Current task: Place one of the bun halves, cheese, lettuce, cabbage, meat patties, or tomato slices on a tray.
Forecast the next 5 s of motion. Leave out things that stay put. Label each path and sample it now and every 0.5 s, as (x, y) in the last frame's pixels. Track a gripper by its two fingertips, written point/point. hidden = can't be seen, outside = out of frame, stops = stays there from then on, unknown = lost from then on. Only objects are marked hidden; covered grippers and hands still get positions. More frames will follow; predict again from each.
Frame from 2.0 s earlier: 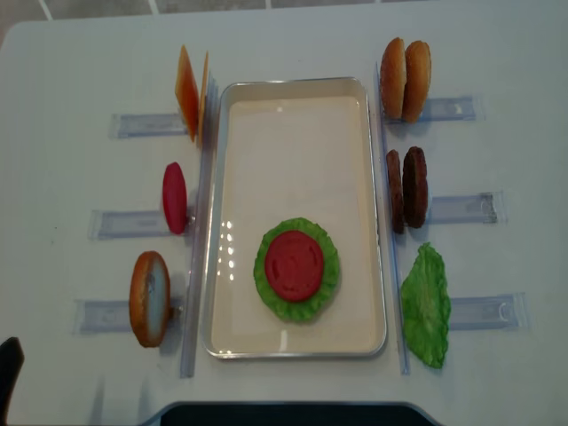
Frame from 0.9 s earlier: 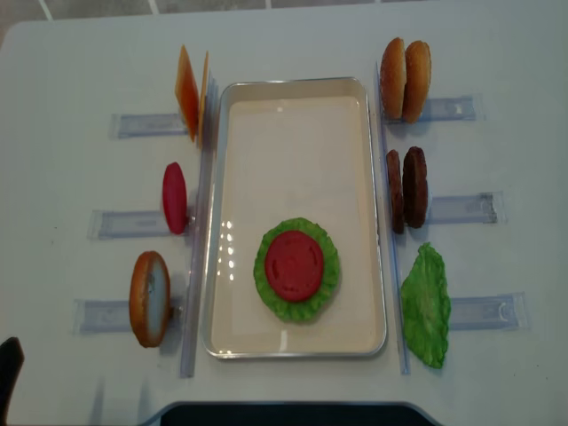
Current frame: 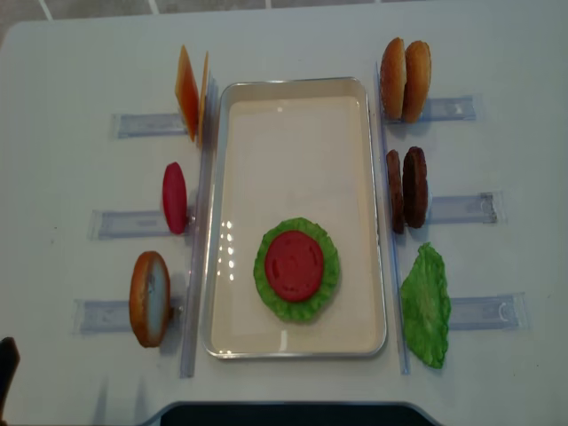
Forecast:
right black gripper: outside outside outside outside (526, 142)/(566, 146) (455, 145)/(502, 148) (385, 159)/(436, 160) (366, 176)/(416, 173) (362, 195)/(410, 189) (370, 204)/(406, 198) (390, 193)/(404, 191)

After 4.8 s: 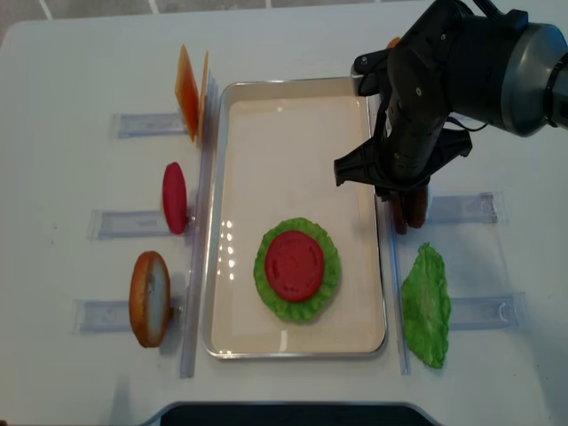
brown meat patty: (396, 193) (398, 177) (360, 182) (321, 195) (289, 239) (284, 266) (283, 256) (287, 251) (286, 257) (287, 255) (293, 258)
right black gripper: (388, 200)/(402, 197) (393, 183)/(406, 181) (353, 170)/(367, 175) (315, 174)/(328, 184) (294, 238)/(305, 244) (289, 262)/(300, 266) (289, 253)/(300, 258) (293, 247)/(303, 252) (292, 251)/(302, 257) (292, 249)/(303, 255) (294, 248)/(316, 258)

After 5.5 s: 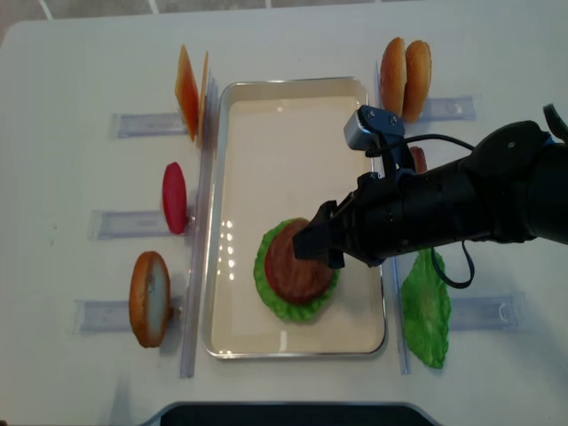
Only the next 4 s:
right black gripper: (296, 246)/(330, 261) (325, 227)/(363, 254) (442, 193)/(477, 223) (541, 234)/(565, 263) outside outside outside outside outside

